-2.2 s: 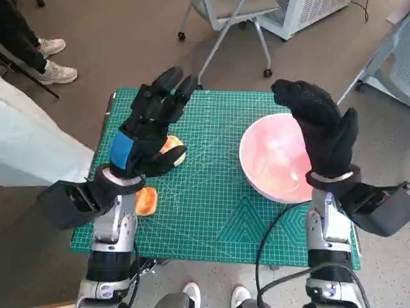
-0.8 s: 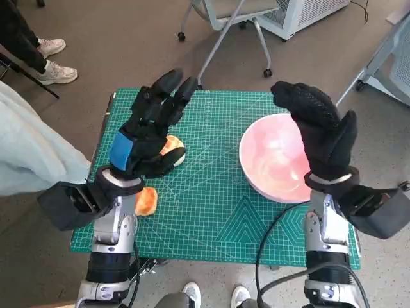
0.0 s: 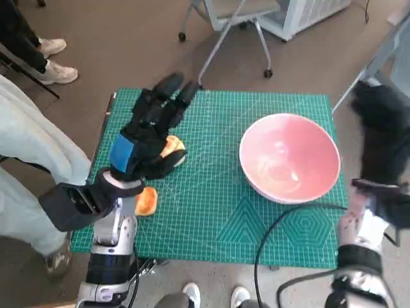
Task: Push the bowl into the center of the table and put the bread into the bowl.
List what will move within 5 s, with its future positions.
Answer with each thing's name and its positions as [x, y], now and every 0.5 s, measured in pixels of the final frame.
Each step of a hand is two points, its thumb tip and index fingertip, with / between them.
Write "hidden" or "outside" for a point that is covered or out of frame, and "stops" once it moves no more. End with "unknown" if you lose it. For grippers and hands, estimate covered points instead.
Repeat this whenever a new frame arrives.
pink bowl: [289, 158] [289, 158] [289, 158] [285, 157] [263, 156] [249, 157] [236, 158] stops
hand on the left: [184, 152]/[196, 83] [184, 152]/[195, 83] [184, 153]/[195, 84] [181, 153]/[193, 85] [175, 155]/[186, 85] [172, 157]/[180, 87] [169, 159]/[175, 90] [170, 160]/[174, 90] [176, 158]/[180, 90] [181, 156]/[187, 88] [184, 156]/[192, 85]
hand on the right: [409, 110]/[359, 84] [409, 137]/[389, 112] [405, 141]/[373, 127] [374, 133]/[343, 123] [345, 125]/[315, 118] [328, 120]/[299, 114] [315, 116]/[286, 111] [331, 107]/[298, 100] [351, 98]/[306, 82] [360, 107]/[299, 82] [354, 121]/[283, 92]

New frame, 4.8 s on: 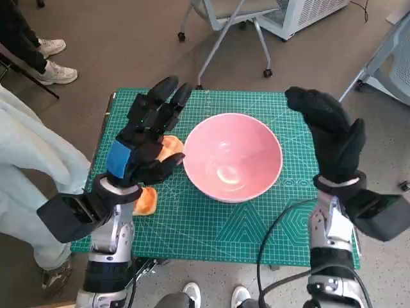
hand on the left: [183, 155]/[190, 85] [185, 157]/[195, 85] [141, 171]/[149, 94] [94, 200]/[115, 129] [89, 235]/[120, 165] [101, 245]/[133, 180] [114, 238]/[143, 178] [122, 229]/[149, 173] [129, 227]/[154, 174] [135, 223]/[156, 184] [136, 218]/[155, 184]
hand on the right: [360, 120]/[290, 90] [345, 122]/[274, 95] [342, 121]/[270, 96] [344, 122]/[274, 96] [346, 118]/[277, 90] [346, 115]/[277, 88] [345, 115]/[276, 88] [347, 115]/[276, 88] [350, 114]/[278, 87] stops

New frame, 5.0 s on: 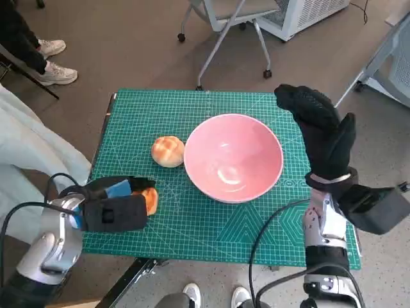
long bread loaf: [130, 201] [129, 199] [125, 199] [121, 191] [131, 164] [165, 137] [209, 133] [227, 137] [227, 149] [227, 165] [229, 166]
hand on the left: [136, 218]/[155, 184] [133, 215]/[153, 184] [129, 214]/[149, 187] [124, 208]/[145, 180] [132, 183]/[156, 148] [159, 157]/[193, 121] [199, 152]/[238, 124] [218, 153]/[256, 130] [215, 157]/[255, 133] [209, 160]/[254, 127] [192, 152]/[234, 109]
hand on the right: [351, 114]/[279, 88] [350, 115]/[278, 89] [349, 115]/[277, 90] [350, 115]/[278, 90] [350, 116]/[278, 90] [349, 116]/[277, 90] [354, 116]/[280, 91] [358, 119]/[284, 93] [359, 120]/[285, 93] [359, 121]/[286, 94] [361, 123]/[287, 95]

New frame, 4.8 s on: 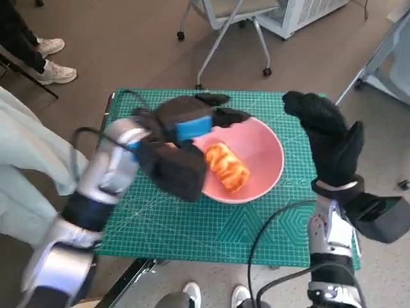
round bread bun: [168, 151] [168, 151] [168, 151] [168, 151] [168, 151] [168, 151] [168, 151] [168, 148] [167, 128] [166, 109] [187, 117]
hand on the left: [204, 156]/[250, 116] [173, 146]/[211, 98] [145, 139]/[177, 83] [143, 148]/[171, 97] [147, 158]/[179, 112] [158, 164]/[187, 125] [161, 165]/[186, 134] [164, 162]/[185, 137] [161, 144]/[184, 115] [159, 126]/[182, 92] [179, 133]/[206, 100]
hand on the right: [359, 122]/[286, 95] [364, 125]/[287, 96] [368, 128]/[289, 97] [373, 130]/[290, 98] [378, 131]/[294, 99] [381, 131]/[295, 99] [382, 132]/[297, 99] [384, 133]/[298, 100] [387, 133]/[301, 100] [390, 133]/[304, 101] [396, 132]/[308, 98]

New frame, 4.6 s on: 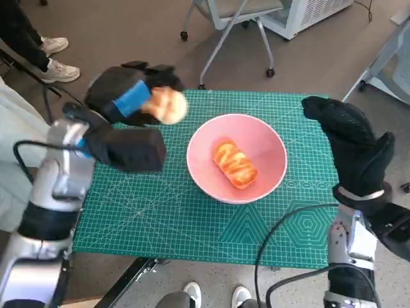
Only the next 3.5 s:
round bread bun: [165, 105] [193, 120] [221, 135] [225, 156] [219, 176] stops
hand on the left: [158, 122]/[182, 88] [184, 136]/[213, 103] [209, 150]/[243, 118] [217, 162]/[255, 121] [218, 166]/[255, 119] [216, 164]/[248, 112] [201, 128]/[202, 38] [170, 126]/[176, 38]
hand on the right: [390, 133]/[305, 101] [397, 131]/[309, 97] [405, 129]/[313, 94] [409, 128]/[316, 92] [406, 128]/[314, 92] [401, 124]/[309, 90] [393, 107]/[300, 73] [378, 96]/[288, 64]

